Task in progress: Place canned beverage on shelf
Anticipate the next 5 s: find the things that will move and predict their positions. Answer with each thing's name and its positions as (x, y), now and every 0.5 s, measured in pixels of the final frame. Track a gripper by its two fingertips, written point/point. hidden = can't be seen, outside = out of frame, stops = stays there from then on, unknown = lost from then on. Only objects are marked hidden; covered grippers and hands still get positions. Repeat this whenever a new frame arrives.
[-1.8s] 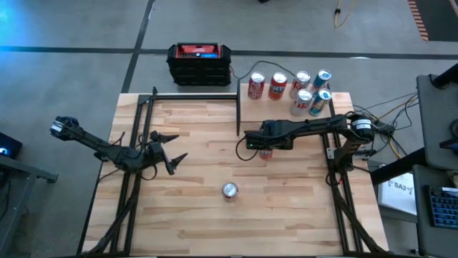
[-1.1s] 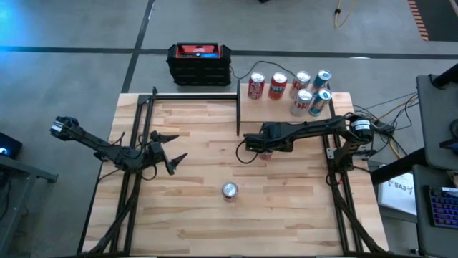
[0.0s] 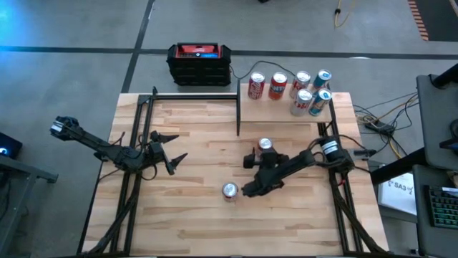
orange Fanta can: (265, 149) (265, 149) (266, 148) (267, 146) (271, 137) (278, 122) (278, 114) (278, 108) (278, 105) stops
robot's right gripper: (253, 148)/(269, 148) (256, 147)/(270, 148) (258, 149)/(270, 149) (258, 148)/(271, 149) (263, 137)/(277, 138) (271, 121)/(285, 122) (270, 110)/(284, 113) (272, 105)/(285, 108) (271, 101)/(284, 105) (269, 101)/(285, 106) (270, 105)/(286, 110)

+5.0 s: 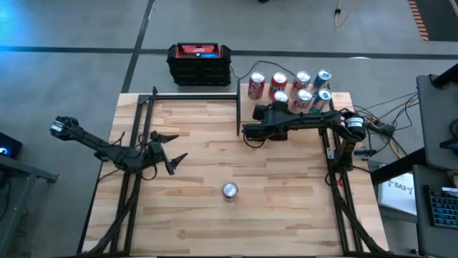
robot's right gripper: (270, 105)/(286, 110) (269, 108)/(285, 112) (267, 104)/(283, 108) (267, 109)/(283, 113) (266, 134)/(283, 135) (271, 154)/(288, 152) (255, 183)/(270, 176) (232, 201)/(244, 188) (224, 198)/(237, 185) (223, 196)/(237, 183) (221, 193)/(235, 180)

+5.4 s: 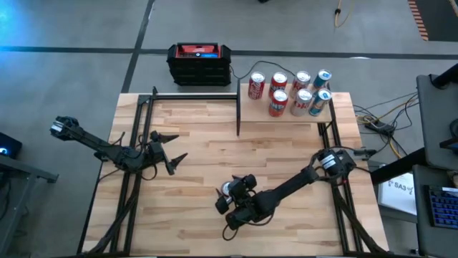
red Coca-Cola can: (229, 191) (236, 184) (244, 176) (251, 168) hidden hidden hidden hidden hidden hidden hidden
robot's right gripper: (216, 189)/(231, 177) (218, 188)/(229, 179) (227, 182)/(238, 176) (243, 161)/(255, 159) (241, 138)/(254, 137) (240, 128)/(254, 127) (244, 117)/(258, 117) (248, 105)/(262, 106) (249, 98)/(263, 99) stops

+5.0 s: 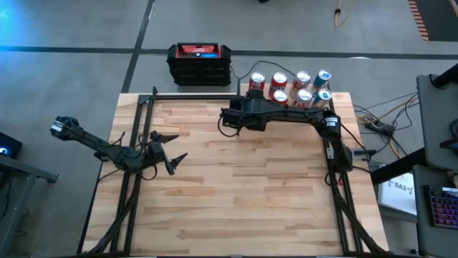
robot's right gripper: (249, 94)/(263, 97) (249, 94)/(262, 96) (250, 94)/(263, 96) (249, 93)/(264, 96) (247, 99)/(264, 101) (247, 117)/(265, 117) (245, 149)/(263, 145) (244, 166)/(261, 158) (234, 171)/(244, 154) (264, 155)/(273, 142) (278, 149)/(285, 137)

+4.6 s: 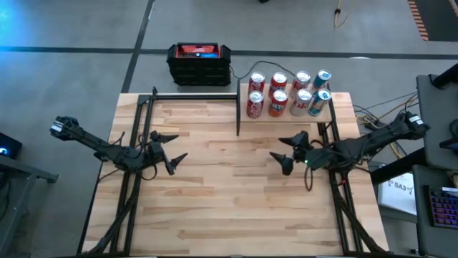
robot's right gripper: (269, 153)/(277, 140) (279, 149)/(285, 137) (283, 148)/(287, 135) (286, 149)/(290, 136) (289, 148)/(293, 134) (289, 146)/(293, 132) stops

